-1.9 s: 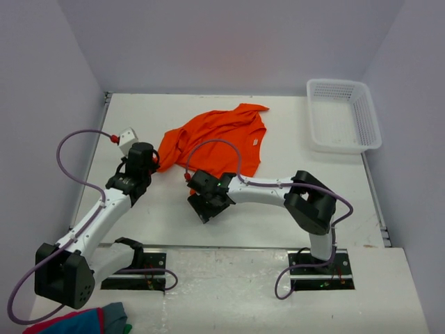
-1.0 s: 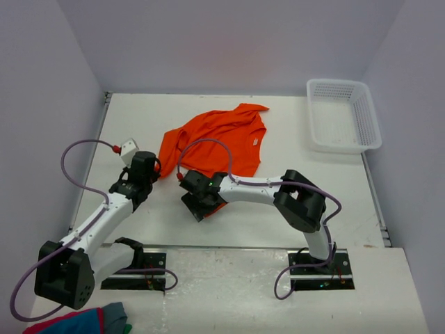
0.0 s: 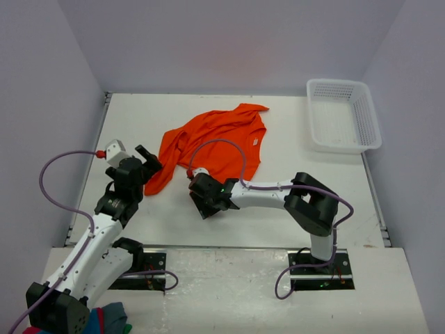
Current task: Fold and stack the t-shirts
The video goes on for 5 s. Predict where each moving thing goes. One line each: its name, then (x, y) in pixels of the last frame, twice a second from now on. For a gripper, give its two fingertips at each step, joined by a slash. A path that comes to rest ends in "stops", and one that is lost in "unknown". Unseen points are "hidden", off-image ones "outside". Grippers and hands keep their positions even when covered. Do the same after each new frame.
orange t-shirt: (213, 154) (213, 154) (213, 155) (214, 156) (216, 154) (217, 153) (217, 152) (216, 150) (214, 147) (213, 144) (223, 146)
robot's left gripper: (136, 171)/(154, 156) (138, 170)/(156, 156) (137, 166)/(156, 152) (142, 172)/(161, 159) (139, 189)/(158, 176) (143, 199)/(153, 192) (139, 203)/(149, 195) (142, 197)/(142, 196) (135, 176)/(135, 176) (117, 133)/(117, 133) (65, 102)/(65, 102)
robot's right gripper: (202, 215)/(211, 209) (204, 215)/(211, 210) (208, 218)/(211, 215) (224, 218)/(224, 218) (233, 198)/(233, 198) (242, 194)/(242, 194) (245, 190)/(245, 190) (251, 185)/(251, 185) (278, 158)/(278, 158) (308, 112)/(308, 112) (386, 92)/(386, 92)

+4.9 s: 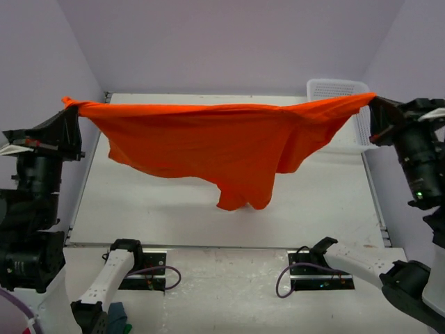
orange t-shirt: (222, 143) (228, 167) (228, 131) (233, 101) (231, 141) (227, 161) (227, 158) (227, 152) stops
robot's left gripper: (74, 102)/(74, 102) (80, 96)/(80, 96) (119, 80)/(119, 80) (103, 75)/(103, 75) (86, 66)/(86, 66) (149, 123)/(149, 123) (156, 128)/(156, 128) (152, 116)/(152, 116) (151, 110)/(151, 110) (154, 107)/(154, 107) (155, 113)/(155, 113)
robot's right gripper: (371, 92)/(371, 92) (392, 85)/(392, 85) (322, 34)/(322, 34) (359, 39)/(359, 39) (390, 33)/(390, 33) (282, 72)/(282, 72) (272, 90)/(272, 90) (277, 89)/(277, 89) (280, 78)/(280, 78) (279, 82)/(279, 82) (279, 87)/(279, 87)

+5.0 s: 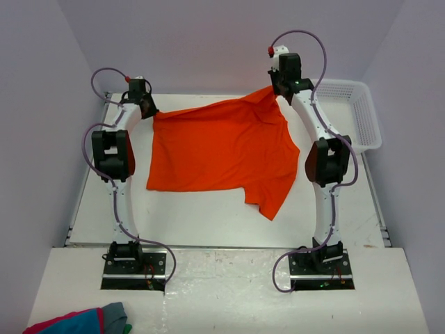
orange t-shirt: (226, 150) (227, 155) (227, 158) stops
robot's left gripper: (155, 113)/(155, 113) (156, 124)/(156, 124) (156, 127)/(156, 127) (156, 110)/(156, 110) (156, 121)/(156, 121) (156, 133)/(156, 133) (156, 140)/(156, 140) (156, 140)/(156, 140) (154, 127)/(154, 127) (155, 124)/(155, 124) (150, 140)/(169, 131)
robot's right gripper: (279, 85)/(279, 85) (277, 105)/(277, 105) (280, 115)/(280, 115) (281, 113)/(281, 113) (282, 114)/(282, 114) (285, 121)/(285, 121) (285, 126)/(285, 126) (285, 129)/(285, 129) (287, 113)/(287, 113) (287, 113)/(287, 113) (273, 144)/(294, 146)

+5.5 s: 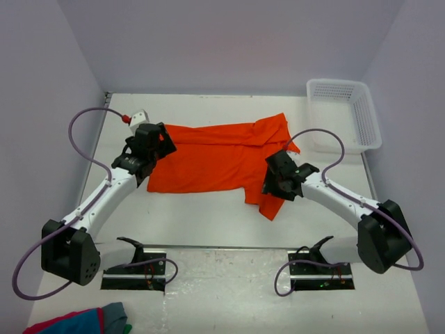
robot's left gripper: (151, 152)/(170, 142) (151, 159)/(170, 150) (152, 163)/(171, 154) (152, 171)/(170, 163) (148, 185)/(161, 178) (143, 193)/(154, 186) (146, 195)/(154, 190) (150, 189)/(150, 189) (142, 176)/(142, 176) (132, 152)/(132, 152) (117, 119)/(117, 119)
robot's right gripper: (265, 192)/(280, 196) (268, 213)/(278, 217) (268, 213)/(271, 214) (269, 212)/(269, 212) (270, 206)/(270, 206) (271, 209)/(271, 209) (272, 209)/(272, 209) (271, 208)/(271, 208) (280, 190)/(280, 190) (312, 142)/(312, 142) (330, 105)/(330, 105)

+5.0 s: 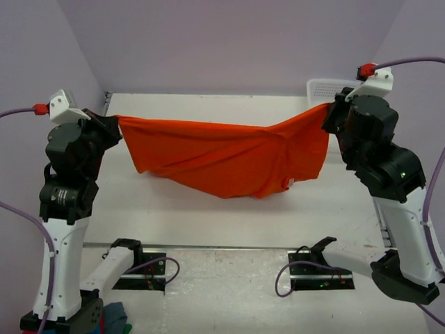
orange t-shirt: (226, 153) (230, 149) (236, 145) (238, 118) (232, 83) (227, 128) (223, 169) (228, 153) (227, 152) (244, 132) (246, 145)
robot's left gripper: (116, 117)/(116, 117) (67, 88)/(67, 88) (104, 69)/(104, 69) (140, 59)/(140, 59) (99, 42)/(99, 42) (115, 52)/(115, 52) (158, 128)/(158, 128) (151, 116)/(151, 116) (147, 116)/(147, 116) (160, 87)/(160, 87) (78, 88)/(78, 88)
robot's right gripper: (331, 103)/(331, 103) (399, 82)/(399, 82) (376, 61)/(376, 61) (317, 29)/(317, 29) (395, 45)/(395, 45) (369, 35)/(369, 35) (278, 81)/(278, 81) (273, 86)/(273, 86) (274, 90)/(274, 90) (311, 57)/(311, 57) (409, 83)/(409, 83)

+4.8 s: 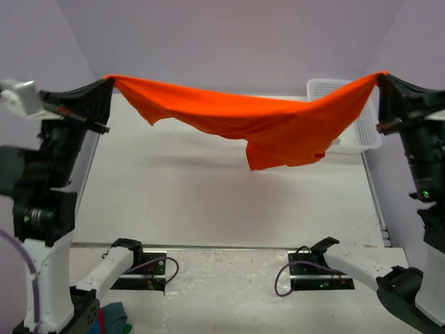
orange t-shirt: (254, 121) (237, 177) (226, 172) (222, 167) (216, 157) (214, 155) (214, 155) (214, 156) (216, 160) (218, 162) (219, 163)
robot's left gripper: (113, 75)/(113, 75) (105, 75)/(105, 75) (151, 129)/(151, 129) (150, 124)/(150, 124) (141, 102)/(141, 102) (144, 108)/(144, 108) (146, 108)/(146, 108) (147, 110)/(147, 110) (161, 135)/(161, 135) (177, 160)/(177, 160) (172, 162)/(176, 159)
robot's right gripper: (380, 68)/(380, 68) (376, 73)/(376, 73) (262, 89)/(262, 89) (263, 89)/(263, 89) (266, 86)/(266, 86) (271, 85)/(271, 85) (272, 84)/(272, 84) (273, 86)/(273, 86) (274, 96)/(274, 96) stops

